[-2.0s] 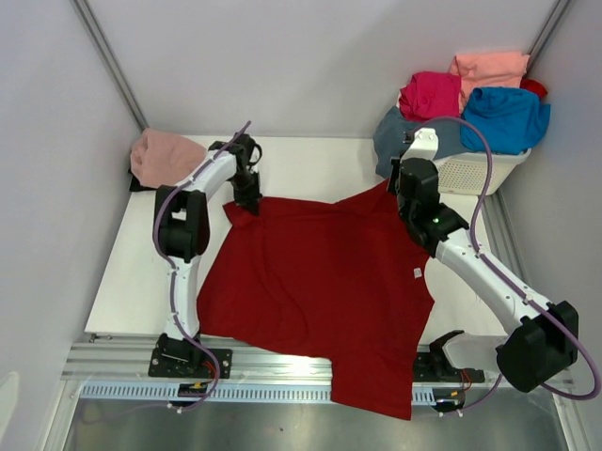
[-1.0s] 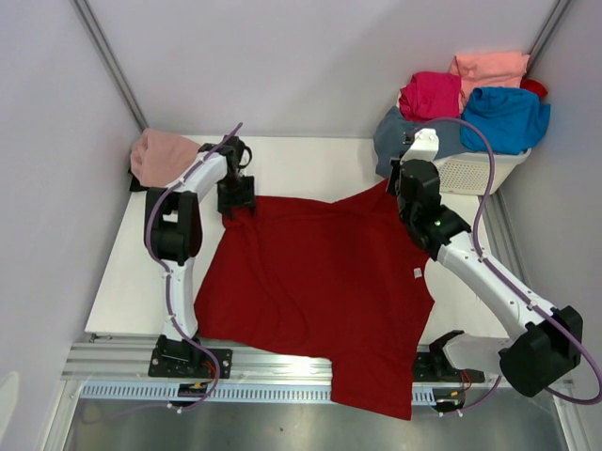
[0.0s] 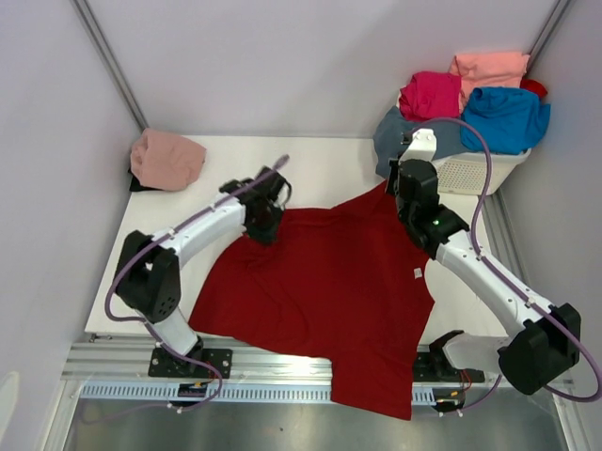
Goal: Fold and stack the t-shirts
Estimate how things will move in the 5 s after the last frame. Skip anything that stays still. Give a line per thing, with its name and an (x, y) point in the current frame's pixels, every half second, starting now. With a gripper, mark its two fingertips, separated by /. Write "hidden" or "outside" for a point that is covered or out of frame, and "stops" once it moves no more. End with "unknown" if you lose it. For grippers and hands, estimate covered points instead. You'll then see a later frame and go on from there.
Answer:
dark red t-shirt: (327, 292) (328, 294) (330, 296) (330, 296) (330, 296) (330, 296) (321, 274) (307, 247) (311, 251) (331, 266) (333, 273)
robot's left gripper: (270, 246)/(270, 246) (266, 271)/(293, 278) (250, 221)/(280, 219) (261, 242)/(275, 239) (265, 241)/(272, 240) (266, 245)/(266, 245) (239, 156)/(239, 156) (194, 162)/(194, 162) (191, 176)/(191, 176) (253, 287)/(253, 287) (268, 302)/(294, 315)
robot's right gripper: (399, 168)/(399, 168) (395, 170)/(395, 170) (393, 170)/(393, 170) (394, 170)/(394, 170) (394, 170)/(394, 170) (394, 170)/(394, 170) (425, 159)/(425, 159) (477, 139)/(477, 139) (474, 134)/(474, 134) (470, 138)/(470, 138) (462, 142)/(462, 142)

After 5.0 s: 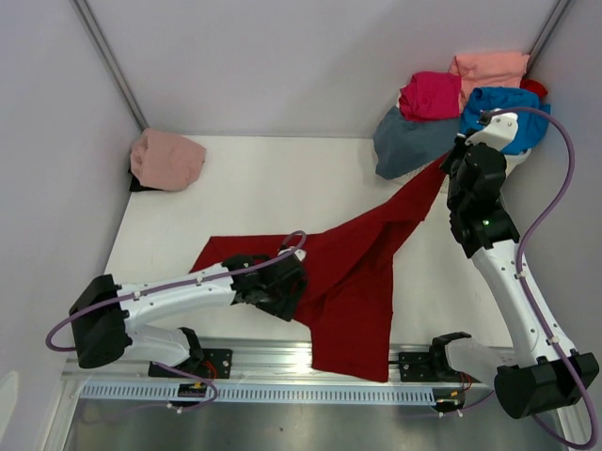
robot's left gripper: (267, 304)/(289, 314) (263, 291)/(294, 303) (285, 271)/(309, 283) (300, 252)/(314, 269) (303, 271)/(313, 287) (303, 276)/(314, 291) (306, 271)/(317, 285) (310, 271)/(318, 282) (305, 276)/(306, 277) (290, 277)/(290, 277) (308, 309)/(308, 309)
robot's right gripper: (462, 142)/(462, 142) (460, 141)/(460, 141) (449, 142)/(449, 142) (449, 146)/(449, 146) (450, 146)/(450, 146) (444, 146)/(444, 146) (438, 147)/(438, 147) (438, 148)/(438, 148) (436, 149)/(436, 149) (433, 149)/(433, 149) (426, 150)/(426, 150)

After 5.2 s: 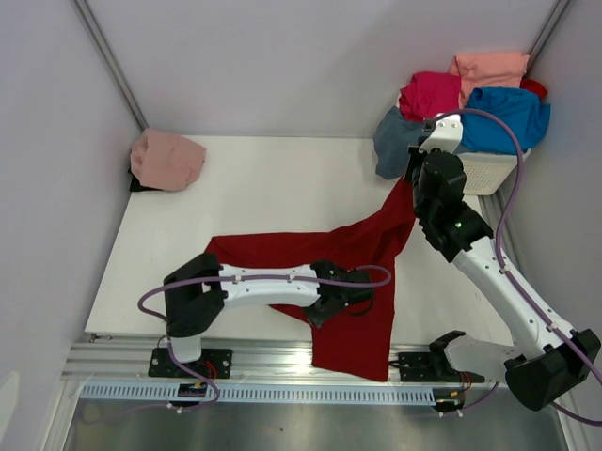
robot's left gripper: (306, 312)/(309, 317) (296, 301)/(303, 310) (305, 299)/(311, 307) (312, 307)/(317, 314) (312, 302)/(316, 308) (309, 301)/(310, 302) (294, 272)/(295, 273) (252, 242)/(253, 242) (288, 287)/(294, 292) (304, 292)/(314, 301) (308, 304)/(315, 311)

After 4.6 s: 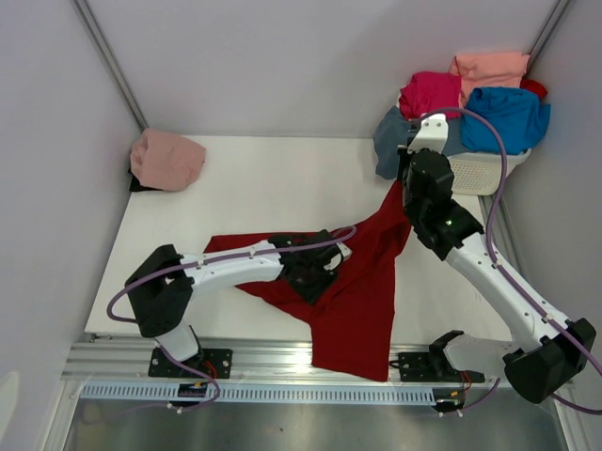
dark red t-shirt: (330, 279) (330, 279) (330, 279) (330, 278) (330, 277) (321, 261) (308, 236) (306, 236) (313, 233) (332, 210) (327, 204)
robot's left gripper: (305, 293)/(315, 303) (308, 305)/(315, 312) (310, 310)/(312, 312) (309, 307)/(309, 307) (286, 260)/(286, 260) (198, 189)/(198, 189) (125, 165)/(125, 165) (69, 176)/(69, 176) (167, 135)/(167, 135) (155, 127)/(155, 127) (121, 161)/(121, 161)
robot's right gripper: (415, 150)/(415, 150) (414, 153)/(414, 153) (413, 153)/(413, 153) (412, 153)/(412, 153) (415, 152)/(415, 152) (446, 138)/(446, 138) (506, 105)/(506, 105) (588, 130)/(588, 130) (477, 101)/(477, 101) (497, 97)/(497, 97) (575, 131)/(575, 131)

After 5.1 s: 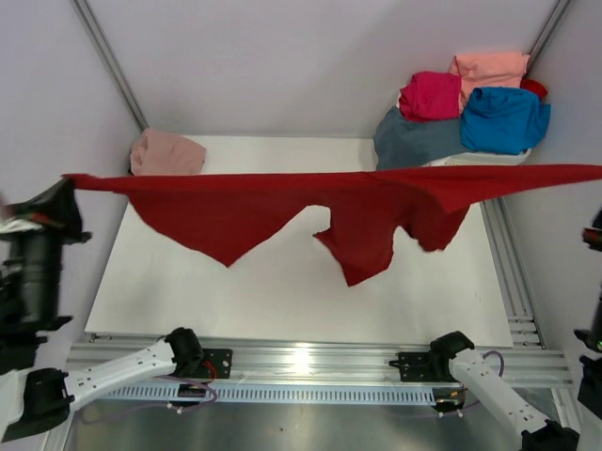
dark red t-shirt: (322, 206) (247, 308) (262, 319) (311, 296) (321, 242) (308, 243) (302, 270) (304, 274) stops
robot's left gripper: (68, 176)/(68, 176) (156, 163)/(156, 163) (198, 171)/(198, 171) (381, 172)/(381, 172) (251, 59)/(251, 59) (265, 169)/(265, 169) (246, 155)/(246, 155) (225, 183)/(253, 187) (247, 204)/(272, 206) (300, 255)/(323, 261) (312, 267)/(312, 267)
robot's right gripper: outside (546, 114)/(546, 114) (427, 146)/(427, 146) (434, 150)/(434, 150) (431, 156)/(431, 156) (420, 157)/(421, 157) (394, 162)/(405, 162) (367, 192)/(376, 192) (361, 202)/(369, 202) (351, 215)/(358, 216) (345, 223)/(345, 223)

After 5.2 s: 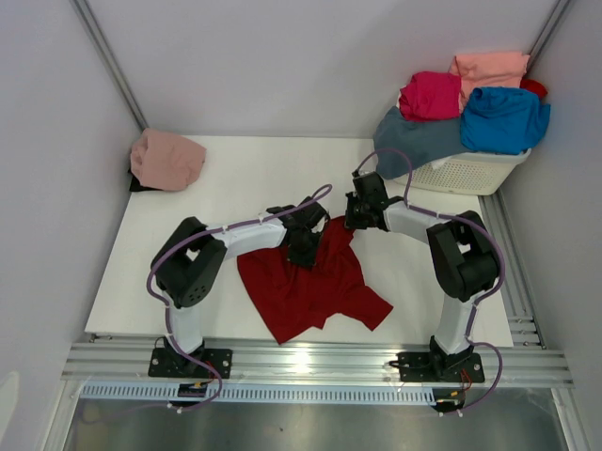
dark red t-shirt: (305, 277) (305, 291) (301, 304) (301, 304) (301, 304) (301, 304) (301, 304) (305, 302) (337, 281) (370, 260) (392, 245)
robot's left gripper: (310, 269)/(310, 269) (290, 276)/(290, 276) (275, 308)/(280, 310) (274, 311)/(285, 316) (276, 313)/(286, 317) (277, 313)/(286, 317) (279, 315)/(287, 318) (281, 315)/(287, 318) (281, 317)/(286, 319) (284, 299)/(292, 303) (289, 278)/(296, 282)
robot's right gripper: (345, 225)/(345, 225) (373, 200)/(373, 200) (364, 190)/(368, 191) (334, 237)/(344, 237) (322, 255)/(333, 255) (322, 264)/(333, 264) (329, 280)/(334, 280) (340, 259)/(340, 259) (429, 186)/(429, 186) (423, 192)/(431, 196) (389, 208)/(415, 215)

